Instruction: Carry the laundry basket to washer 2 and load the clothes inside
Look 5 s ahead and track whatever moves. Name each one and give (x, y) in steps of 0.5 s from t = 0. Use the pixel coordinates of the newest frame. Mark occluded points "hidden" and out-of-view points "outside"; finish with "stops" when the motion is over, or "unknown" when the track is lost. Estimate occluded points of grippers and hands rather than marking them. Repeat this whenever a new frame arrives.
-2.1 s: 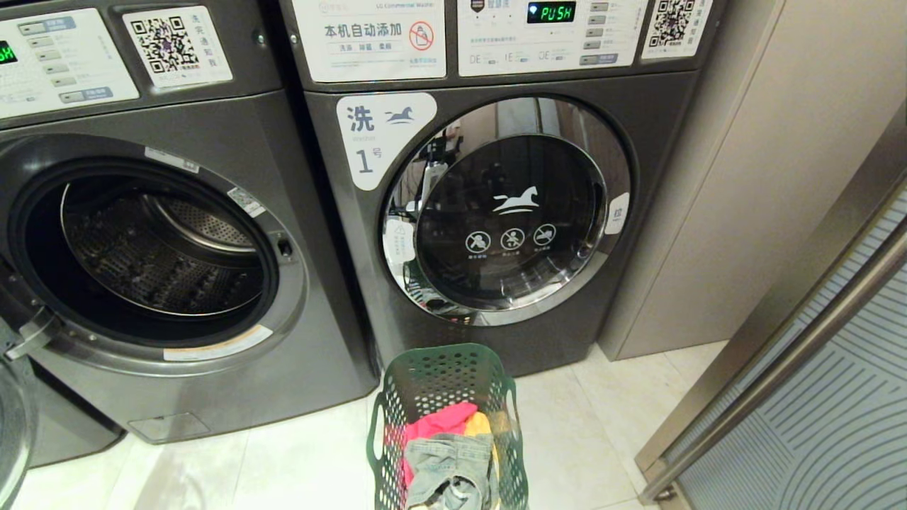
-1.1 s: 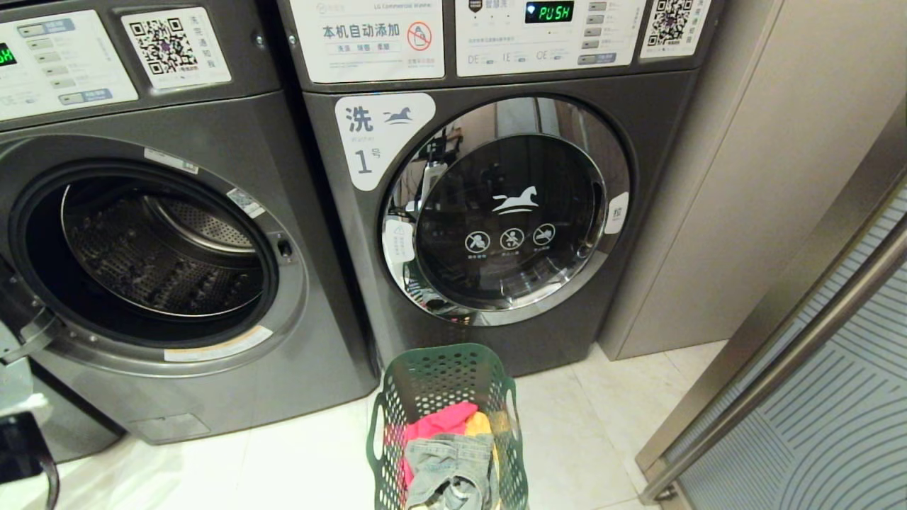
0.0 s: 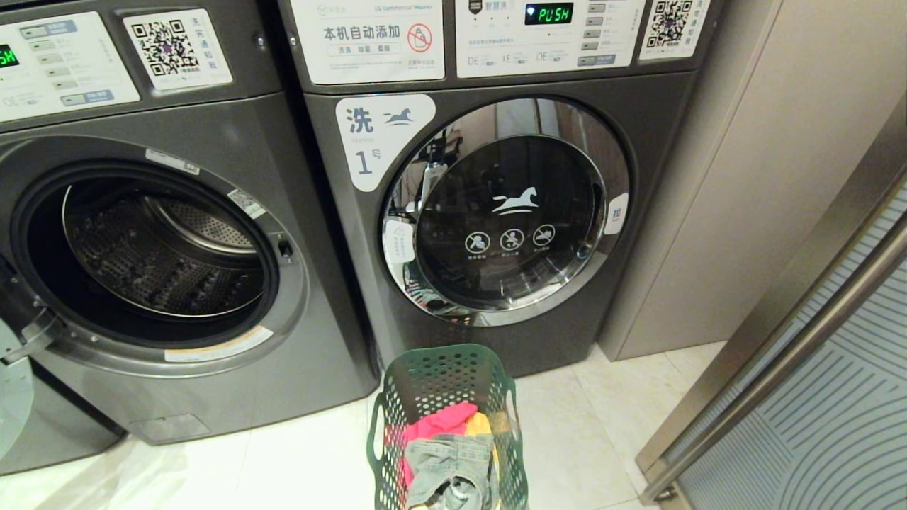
round glass washer door: (0, 418) (0, 418) (0, 418) (0, 418) (0, 418) (0, 416) (2, 412) (6, 409) (16, 403) (24, 397) (39, 385)
gray denim garment: (449, 476) (449, 476) (449, 476) (449, 476) (449, 476) (457, 476) (486, 476) (528, 476) (571, 476) (590, 476) (603, 478)

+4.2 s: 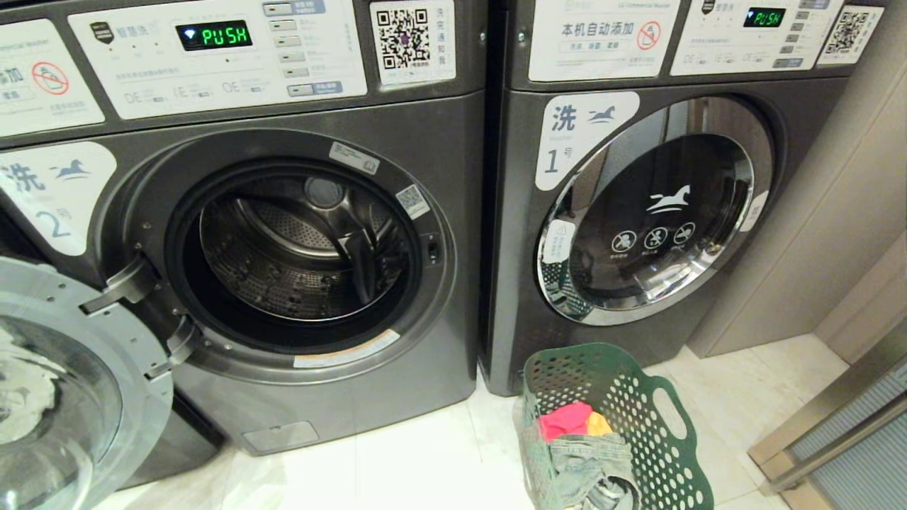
round glass washer door: (21, 399) (26, 396) (69, 359) (131, 307) (132, 305) (118, 295) (93, 283) (72, 273) (59, 270) stops
gray denim garment: (588, 476) (592, 476) (630, 486) (685, 501) (689, 501) (692, 496) (703, 489) (711, 482) (716, 477) stops

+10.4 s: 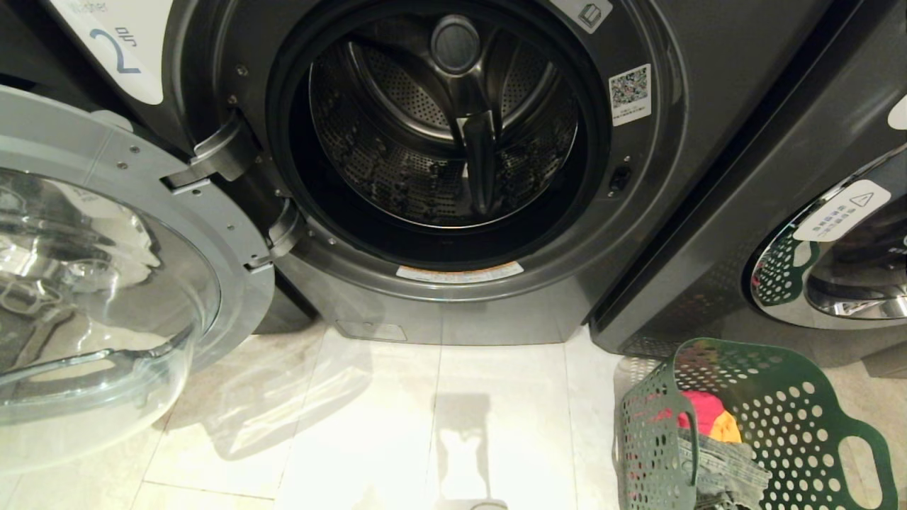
robot's right gripper: outside outside outside outside outside outside outside (815, 401) (838, 449) (799, 471) (741, 457)

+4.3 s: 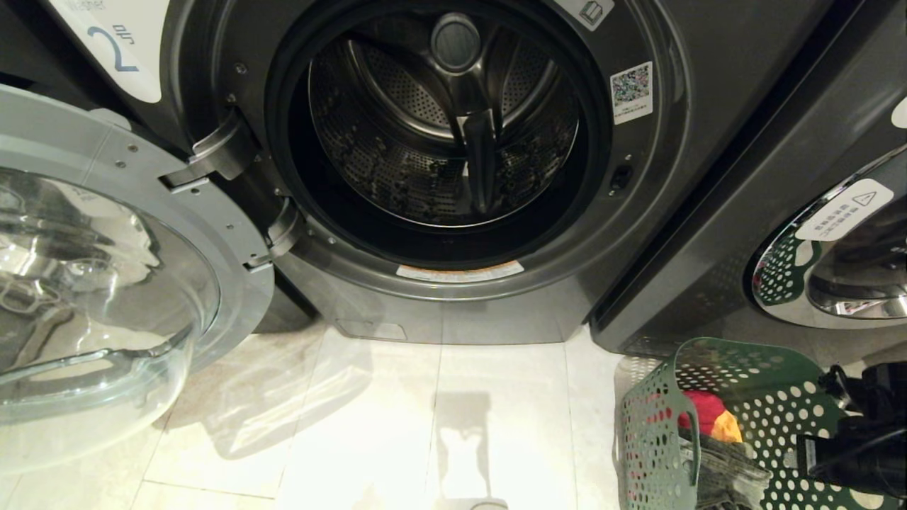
gray denim garment: (717, 476) (717, 476) (717, 476) (717, 476) (717, 476) (717, 476) (717, 475) (718, 474) (726, 467) (745, 459) (787, 449)
robot's right gripper: (820, 465) (767, 464) (727, 459) (709, 474) (713, 473) (711, 489) (703, 485) (701, 494) (721, 492) (769, 494) (845, 470)

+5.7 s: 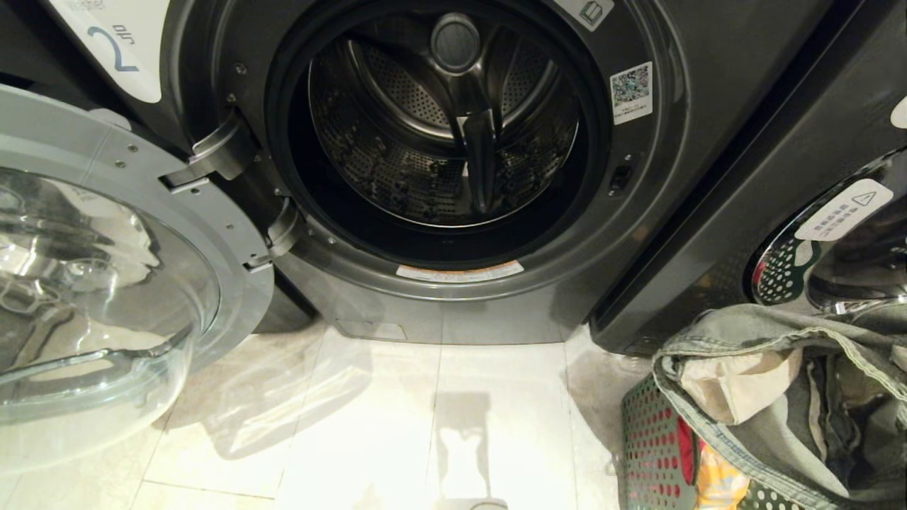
gray denim garment: (798, 411) (770, 411) (618, 332) (492, 271) (459, 237) (449, 206) (462, 183) (462, 206) (472, 213) (478, 218) (478, 218)
robot's right gripper: outside (865, 356) (646, 280) (512, 204) (469, 173) (469, 136) (485, 99) (475, 175) (481, 203) (482, 210) (484, 220)

